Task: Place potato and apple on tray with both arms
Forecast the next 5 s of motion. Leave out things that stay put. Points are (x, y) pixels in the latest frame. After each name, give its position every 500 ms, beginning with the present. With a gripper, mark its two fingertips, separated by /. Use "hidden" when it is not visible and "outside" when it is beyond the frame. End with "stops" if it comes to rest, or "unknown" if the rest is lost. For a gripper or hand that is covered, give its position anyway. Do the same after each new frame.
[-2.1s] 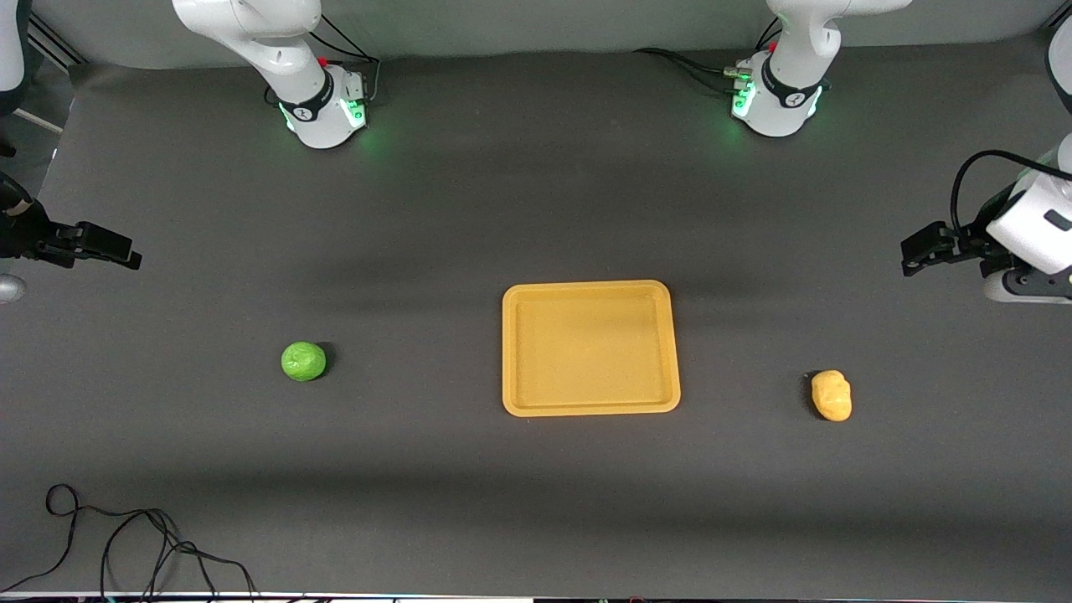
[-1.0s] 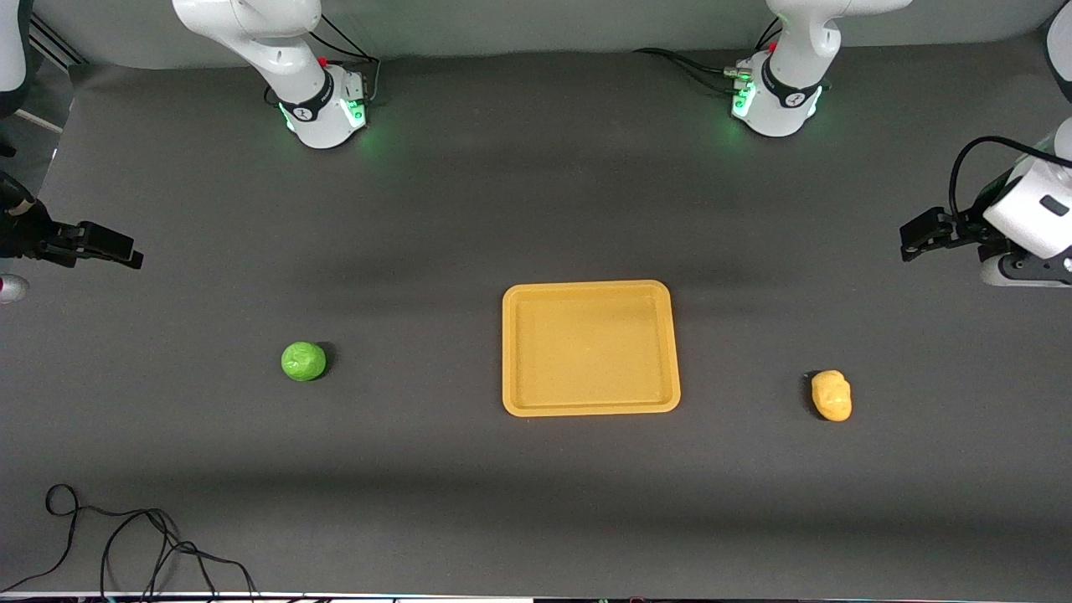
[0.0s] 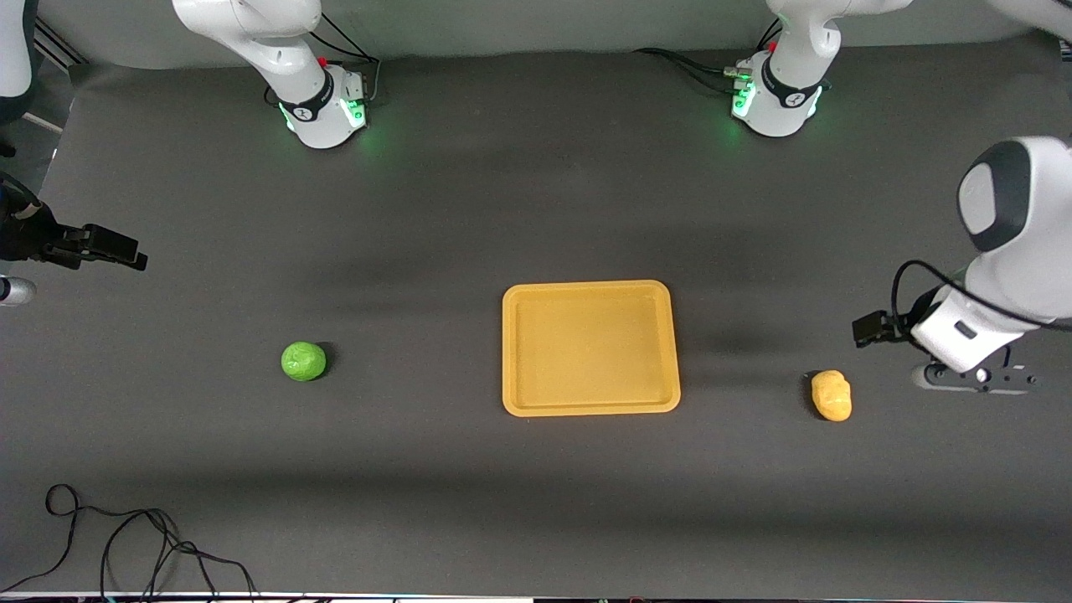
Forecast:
yellow potato: (831, 395) (831, 395) (831, 395) (828, 393) (815, 385) (802, 377) (755, 368) (699, 359) (646, 350) stops
robot's left gripper: (859, 344)/(920, 347) (827, 394)/(881, 396) (812, 405)/(860, 406) (814, 404)/(856, 404) (819, 406)/(848, 405) (805, 392)/(837, 393) (678, 362)/(710, 360) (632, 360)/(661, 356) (636, 356)/(664, 351) (631, 362)/(660, 355) (632, 373)/(676, 361)
robot's right gripper: (82, 262)/(142, 264) (83, 263)/(143, 264) (90, 264)/(150, 264) (90, 264)/(151, 264) (90, 264)/(151, 264) (91, 264)/(151, 264) (93, 265)/(152, 265) (102, 272)/(162, 271) (177, 314)/(235, 311) (238, 339)/(287, 338) (261, 354)/(305, 354)

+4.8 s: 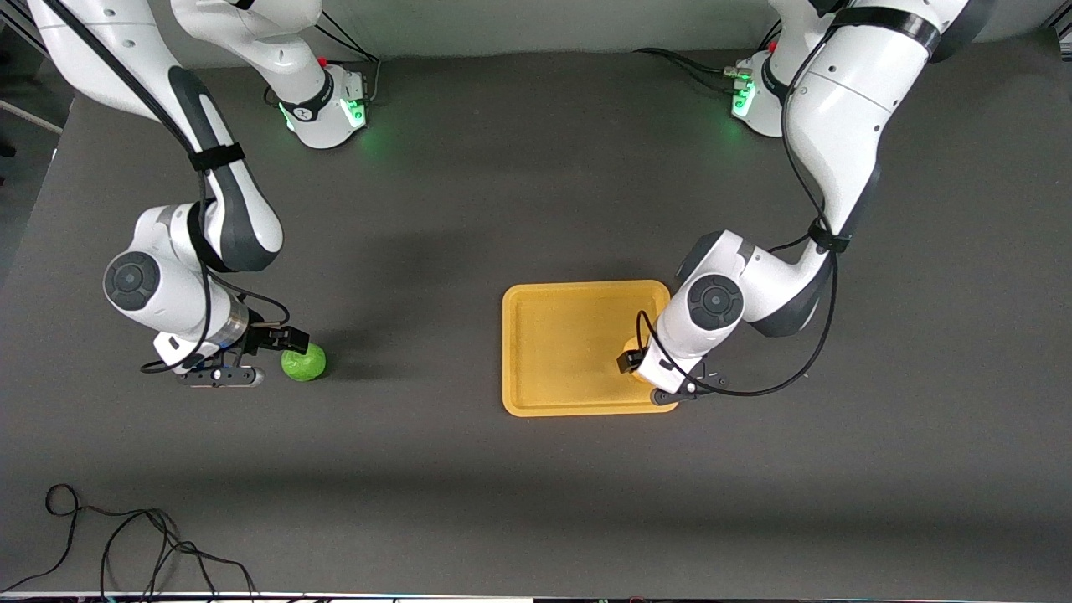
green apple: (303, 360) (303, 360) (300, 359) (279, 357) (350, 352) (502, 341) (572, 341) (573, 357) stops
robot's left gripper: (630, 367)/(673, 356) (689, 387)/(738, 375) (798, 359)/(856, 350) (854, 303)/(917, 293) (863, 297)/(926, 288) (906, 293)/(973, 283) (896, 287)/(962, 280) stops
robot's right gripper: (257, 350)/(302, 350) (272, 362)/(315, 362) (282, 362)/(315, 362) (252, 357)/(289, 357) (318, 352)/(362, 353) (487, 337)/(528, 343) (555, 336)/(592, 338) (558, 358)/(593, 359) (555, 360)/(590, 361) (548, 354)/(594, 356) (488, 323)/(546, 330)

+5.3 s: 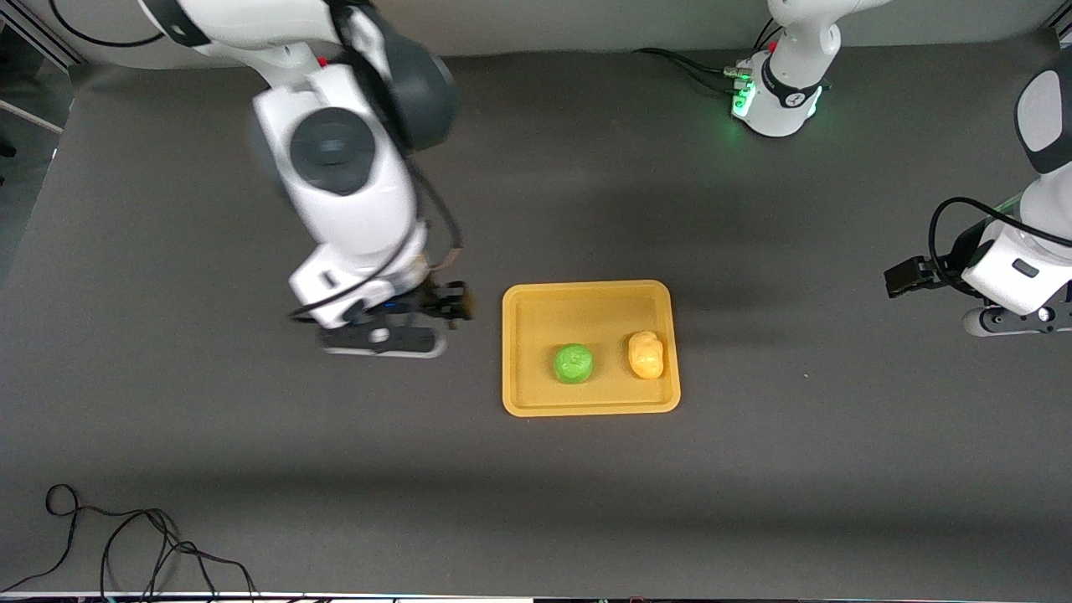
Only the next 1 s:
robot's right gripper: (388, 319)/(452, 323) (174, 299)/(244, 297) (53, 259)/(117, 263)

